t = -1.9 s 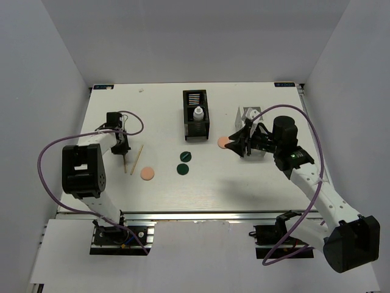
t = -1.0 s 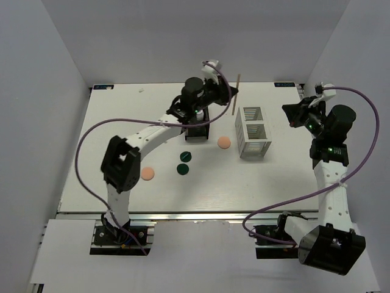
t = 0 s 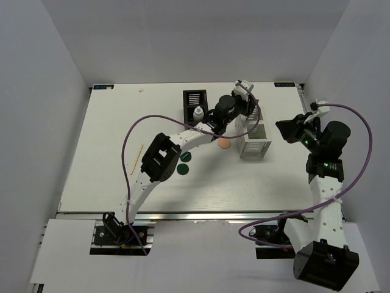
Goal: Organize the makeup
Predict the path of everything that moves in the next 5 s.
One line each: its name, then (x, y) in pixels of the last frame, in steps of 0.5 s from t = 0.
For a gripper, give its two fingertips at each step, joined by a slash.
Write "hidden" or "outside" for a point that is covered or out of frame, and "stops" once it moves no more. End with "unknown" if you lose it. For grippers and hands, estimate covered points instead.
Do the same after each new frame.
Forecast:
thin wooden makeup stick: (136, 160) hidden (136, 160) (136, 160) (136, 160) (136, 160) (136, 160) (138, 160) (144, 154) (185, 126) (234, 105)
robot's left gripper: (251, 96)/(257, 100) (246, 79)/(246, 79) (137, 115)/(151, 112) (118, 141)/(120, 140) (128, 156)/(137, 151) (136, 156)/(147, 154) (137, 150)/(143, 151) (139, 151)/(142, 151) (143, 144)/(143, 144) (179, 109)/(179, 109) (240, 90)/(240, 90)
robot's right gripper: (277, 122)/(280, 121) (272, 126)/(275, 124) (226, 159)/(231, 148) (151, 148)/(146, 141) (163, 140)/(165, 131) (222, 96)/(222, 96) (246, 104)/(246, 104) (250, 108)/(250, 108) (252, 109)/(252, 109) (256, 110)/(256, 110) (267, 114)/(267, 114)

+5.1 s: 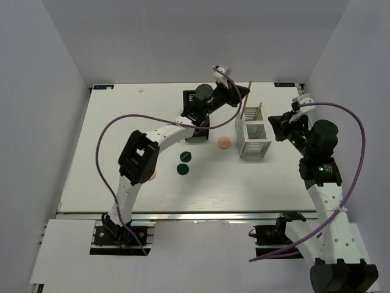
thin wooden makeup stick: (246, 100) (253, 98) (254, 102) (257, 116) (257, 116) (257, 116) (257, 116) (257, 116) hidden hidden (257, 116)
round peach makeup puff: (224, 142) (224, 142) (224, 142) (224, 142) (224, 142) hidden (223, 143) (224, 145) (224, 126) (251, 123) hidden
robot's left gripper: (249, 89)/(249, 89) (258, 88)/(258, 88) (256, 91)/(257, 92) (256, 91)/(256, 91) (163, 84)/(174, 84) (142, 152)/(152, 147) (142, 159)/(152, 153) (140, 165)/(150, 157) (136, 173)/(147, 163) stops
robot's right gripper: (270, 116)/(270, 116) (272, 124)/(272, 124) (272, 126)/(272, 126) (261, 131)/(264, 129) (221, 153)/(227, 144) (221, 145)/(230, 139) (219, 149)/(225, 144) (223, 148)/(223, 148) (225, 130)/(225, 130) (252, 128)/(252, 128) (253, 136)/(260, 133)

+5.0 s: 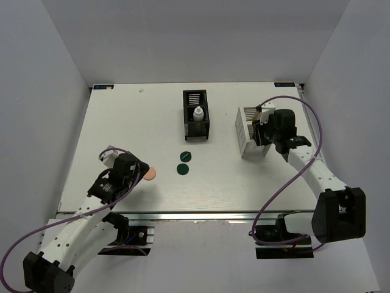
round peach makeup puff: (149, 173) (149, 173) (150, 173) (172, 146) (234, 129) (259, 130) (255, 134) stops
robot's left gripper: (137, 176)/(147, 165) (139, 177)/(149, 167) (147, 175)/(154, 169) (159, 159)/(159, 159) (246, 125)/(246, 125) (259, 128)/(263, 127) (262, 121)/(262, 121) (194, 120)/(204, 119) (149, 164)/(159, 158) (142, 169)/(152, 161) (144, 168)/(154, 161)
robot's right gripper: (253, 136)/(260, 133) (253, 130)/(257, 127) (249, 136)/(253, 133) (252, 133)/(256, 130) (277, 120)/(278, 120) (281, 121)/(282, 121) (273, 125)/(278, 123) (221, 164)/(224, 155) (186, 168)/(191, 162) (182, 169)/(188, 163) (184, 167)/(184, 166)

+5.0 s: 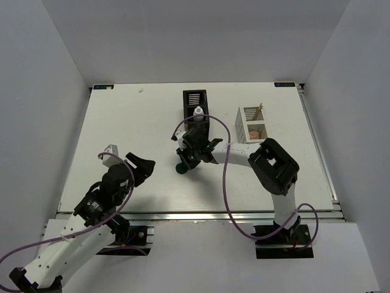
round dark green puff: (182, 168) (195, 153) (243, 124) (259, 135) (258, 136) hidden hidden hidden hidden hidden hidden
dark green puff with ribbon: hidden (186, 157) (186, 157) (186, 157) (186, 157) (186, 157) (186, 157) (187, 157) (199, 150) (233, 125) (251, 126)
robot's left gripper: (143, 169)/(154, 161) (152, 170)/(163, 162) (165, 163)/(178, 158) (170, 157)/(183, 154) (171, 156)/(184, 152) (175, 153)/(187, 150) (181, 149)/(189, 148) (180, 155)/(186, 154) (189, 160)/(189, 160) (228, 121)/(228, 121) (247, 124)/(247, 124)
robot's right gripper: (184, 167)/(184, 166) (194, 156)/(194, 156) (245, 122)/(245, 122) (263, 134)/(263, 134) (263, 134)/(263, 134) (257, 130)/(267, 125) (258, 123)/(269, 117) (259, 124)/(270, 118) (262, 122)/(273, 117) (272, 121)/(283, 117) (281, 123)/(282, 123)

